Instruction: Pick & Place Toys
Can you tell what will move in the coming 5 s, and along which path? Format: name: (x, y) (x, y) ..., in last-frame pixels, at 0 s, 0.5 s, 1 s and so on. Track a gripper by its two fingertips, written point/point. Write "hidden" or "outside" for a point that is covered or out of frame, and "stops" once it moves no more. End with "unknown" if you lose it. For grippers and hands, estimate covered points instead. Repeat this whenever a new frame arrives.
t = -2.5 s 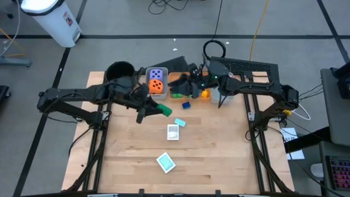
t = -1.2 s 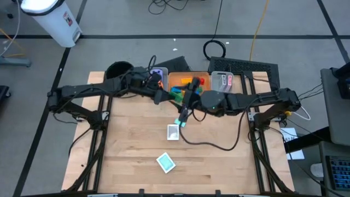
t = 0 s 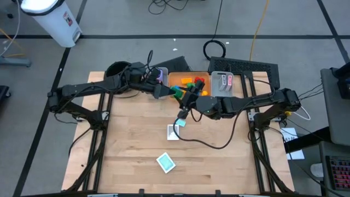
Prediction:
green toy brick: (177, 92) (177, 91) (178, 90) (182, 83) (187, 73) (186, 84) (188, 83) (189, 84) stops
robot's left gripper: (175, 91)/(176, 92) (175, 90)/(176, 91) (176, 87)/(176, 89) (173, 75)/(173, 78) (172, 74)/(170, 76) (172, 74)/(170, 77) (172, 75)/(170, 78) (172, 75)/(170, 78) (172, 75)/(171, 78) (172, 76)/(171, 79) (176, 85)/(173, 89)
robot's right gripper: (175, 95)/(179, 88) (176, 94)/(179, 88) (177, 92)/(180, 87) (183, 78)/(186, 74) (188, 76)/(191, 73) (186, 88)/(188, 85) (187, 83)/(189, 80) (187, 85)/(190, 82) (183, 81)/(188, 77) (180, 53)/(183, 51) (193, 68)/(189, 65)

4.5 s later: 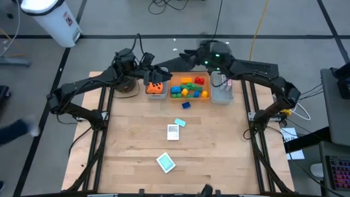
robot's left gripper: (172, 76)/(171, 78) (175, 84)/(173, 88) (178, 109)/(178, 117) (175, 126)/(174, 136) (174, 124)/(176, 134) (174, 139)/(177, 147) (177, 142)/(182, 148) (178, 129)/(185, 132) (177, 130)/(184, 134) (177, 125)/(186, 128) (177, 136)/(187, 135)
robot's right gripper: (179, 54)/(184, 52) (193, 66)/(190, 64) (188, 97)/(186, 91) (189, 113)/(189, 106) (190, 123)/(188, 115) (194, 147)/(193, 138) (197, 142)/(198, 133) stops

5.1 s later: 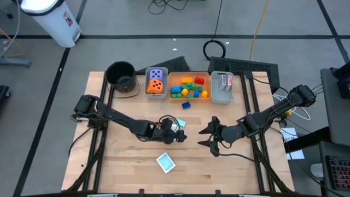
white and grey card box: (173, 132) (173, 132) (173, 132) (171, 132) (163, 133) (155, 134) (150, 135) stops
robot's left gripper: (177, 137)/(187, 136) (170, 136)/(182, 135) (167, 130)/(179, 130) (169, 132)/(180, 131) (166, 134)/(178, 134) (151, 133)/(164, 134) (145, 130)/(158, 130) (143, 135)/(156, 135) (141, 134)/(155, 134) (141, 135)/(155, 135) (143, 136)/(156, 137)

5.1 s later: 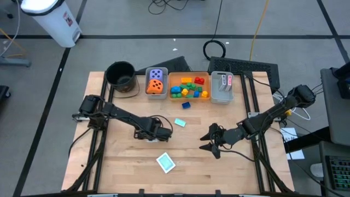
white and grey card box: (153, 134) (155, 134) (155, 134) (155, 134) (159, 129) (166, 120) (165, 124) (164, 127) (163, 130) (163, 131) (171, 117)
robot's left gripper: (144, 136)/(157, 137) (146, 137)/(159, 137) (146, 139)/(159, 139) (148, 137)/(159, 139) (148, 131)/(157, 137) (163, 121)/(168, 127) (164, 126)/(161, 130) (164, 132)/(159, 135) (164, 135)/(158, 138) (165, 134)/(157, 137) (171, 114)/(163, 117)
robot's right gripper: (199, 148)/(200, 140) (199, 148)/(200, 140) (199, 148)/(200, 140) (199, 148)/(200, 140) (199, 147)/(198, 139) (201, 128)/(200, 118) (181, 127)/(180, 115) (174, 126)/(172, 114) (172, 130)/(170, 121) (172, 127)/(171, 125) (179, 116)/(179, 113)

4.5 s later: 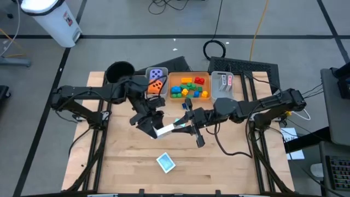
white and grey card box: (163, 131) (171, 117) (179, 100) (187, 82) (197, 67) (206, 56) (212, 56) (215, 66) (217, 77) (217, 82) (217, 83)
robot's left gripper: (165, 134)/(157, 137) (171, 114)/(163, 117) (173, 93)/(165, 96) (172, 75)/(167, 79) (169, 65)/(167, 68) (161, 48)/(162, 53) (155, 45)/(155, 50) (154, 48)/(154, 53) stops
robot's right gripper: (172, 127)/(171, 125) (179, 116)/(179, 113) (187, 96)/(187, 93) (192, 85)/(193, 83) (202, 64)/(204, 63) (210, 56)/(212, 56) (215, 57)/(217, 57) (220, 68)/(222, 68) (219, 76)/(221, 76) (218, 81)/(220, 81) (218, 81)/(219, 81)

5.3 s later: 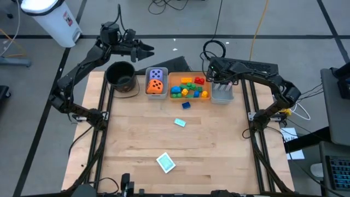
robot's left gripper: (154, 49)/(154, 53) (154, 49)/(154, 54) (154, 49)/(154, 54) (154, 49)/(154, 54) (154, 49)/(154, 54) (154, 49)/(154, 54) (157, 66)/(157, 71) (165, 94)/(168, 103) (165, 102)/(170, 111) (164, 110)/(166, 121) (158, 113)/(159, 126)
robot's right gripper: (217, 81)/(220, 81) (217, 80)/(219, 80) (217, 82)/(219, 82) (215, 81)/(218, 81) (214, 80)/(218, 80) (211, 74)/(215, 74) (191, 60)/(193, 60) (179, 85)/(180, 82) (178, 114)/(179, 110) (174, 123)/(176, 117) (175, 126)/(179, 117)

